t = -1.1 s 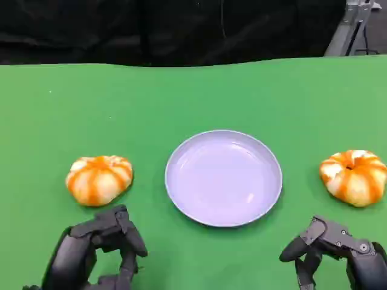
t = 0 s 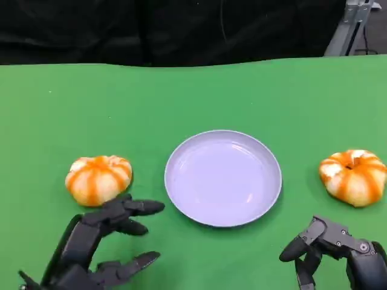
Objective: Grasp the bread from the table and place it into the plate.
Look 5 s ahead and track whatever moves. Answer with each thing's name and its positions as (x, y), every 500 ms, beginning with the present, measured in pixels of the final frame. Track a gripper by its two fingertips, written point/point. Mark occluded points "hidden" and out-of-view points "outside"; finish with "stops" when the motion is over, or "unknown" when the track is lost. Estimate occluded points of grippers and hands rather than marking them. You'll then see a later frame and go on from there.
orange striped bread roll: (99, 180) (99, 180) (99, 180) (101, 179) (103, 176) (126, 149) (144, 146) (182, 146) (195, 160) (208, 174) (216, 183)
left robot hand: (159, 254)/(164, 207) (129, 234)/(139, 178) (106, 210)/(127, 168) (109, 199)/(128, 167) (118, 192)/(132, 168) (136, 166)/(155, 141) (155, 163)/(174, 140) (195, 163)/(212, 144) (205, 178)/(230, 144) (215, 194)/(248, 144) (220, 204)/(247, 140)

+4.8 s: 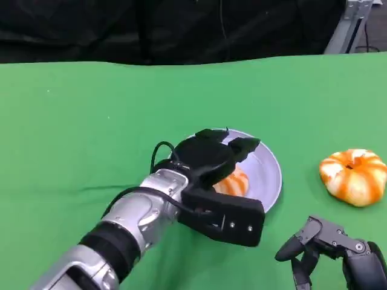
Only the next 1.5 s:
left robot hand: (221, 204)/(258, 144) (217, 205)/(230, 134) (175, 214)/(190, 188) (134, 241)/(154, 247)

